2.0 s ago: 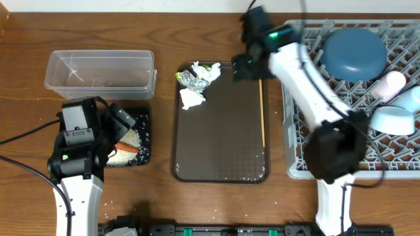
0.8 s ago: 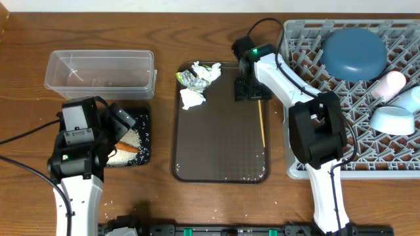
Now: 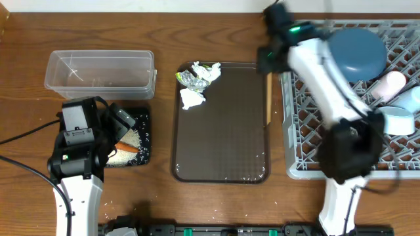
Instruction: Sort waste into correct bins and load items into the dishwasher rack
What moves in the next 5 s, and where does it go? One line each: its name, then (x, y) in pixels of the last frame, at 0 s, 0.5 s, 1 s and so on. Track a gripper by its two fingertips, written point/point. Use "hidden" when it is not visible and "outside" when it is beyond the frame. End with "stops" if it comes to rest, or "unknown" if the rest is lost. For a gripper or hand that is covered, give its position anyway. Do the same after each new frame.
wooden chopstick: (270, 82) (309, 64) (303, 82) (298, 96) stops
silver and yellow foil wrapper: (193, 79) (193, 79) (193, 79) (193, 79) (193, 79) (193, 79) (193, 79) hidden hidden hidden (184, 88)
robot's left gripper: (104, 134)/(128, 109) (104, 134)/(128, 109) (104, 134)/(128, 109) (104, 134)/(128, 109) (105, 134)/(128, 109) (136, 140)/(158, 119) (173, 102)/(205, 95) (185, 104)/(209, 101) (189, 98)/(206, 96) (198, 99)/(199, 99) (187, 75)/(188, 75)
robot's right gripper: (275, 62)/(275, 62) (308, 48)/(313, 48) (287, 60)/(311, 63) (319, 51)/(354, 62) (383, 61)/(414, 85) stops

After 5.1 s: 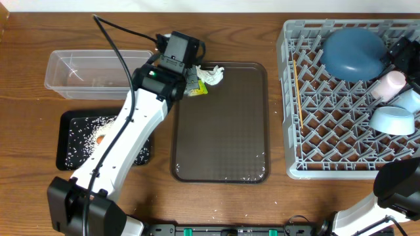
silver and yellow foil wrapper: (184, 88) (184, 88) (184, 88) (184, 88) (184, 88) (184, 88) (184, 88) (183, 88) (174, 79) (165, 64) hidden
robot's left gripper: (181, 71)/(182, 71) (131, 62)/(134, 60) (123, 74)/(147, 60) (171, 94)/(192, 86) (173, 89)/(192, 82) (168, 93)/(187, 87) (171, 97)/(189, 91) (178, 95)/(183, 93) (175, 82)/(176, 82) (124, 64)/(124, 63) (94, 73)/(112, 51)

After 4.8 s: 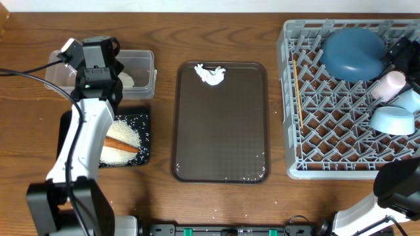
twisted white tissue: (210, 75) (210, 75) (210, 75) (210, 75) (215, 77) (205, 56) hidden hidden (114, 73) stops
robot's left gripper: (93, 70)/(105, 55) (133, 59)/(153, 42) (193, 54)/(218, 51) (192, 59)/(217, 59) (209, 72)/(222, 73) (206, 58)/(207, 58) (112, 48)/(130, 41) (101, 81)/(124, 68) (96, 136)/(122, 114) (100, 164)/(127, 141) (112, 164)/(142, 147)

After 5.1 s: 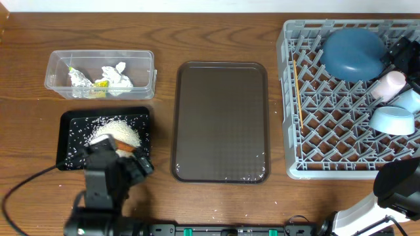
robot's left gripper: (118, 158)/(148, 146) (130, 136)/(161, 136) (120, 132)/(153, 133) stops
robot's right gripper: (386, 61)/(416, 86) (386, 61)/(416, 86) (386, 61)/(416, 86) (386, 61)/(416, 86) (386, 61)/(416, 86) (390, 64)/outside (369, 38)/(405, 58) (311, 100)/(344, 108) (307, 131)/(337, 136) (312, 132)/(345, 135) (321, 132)/(356, 136)

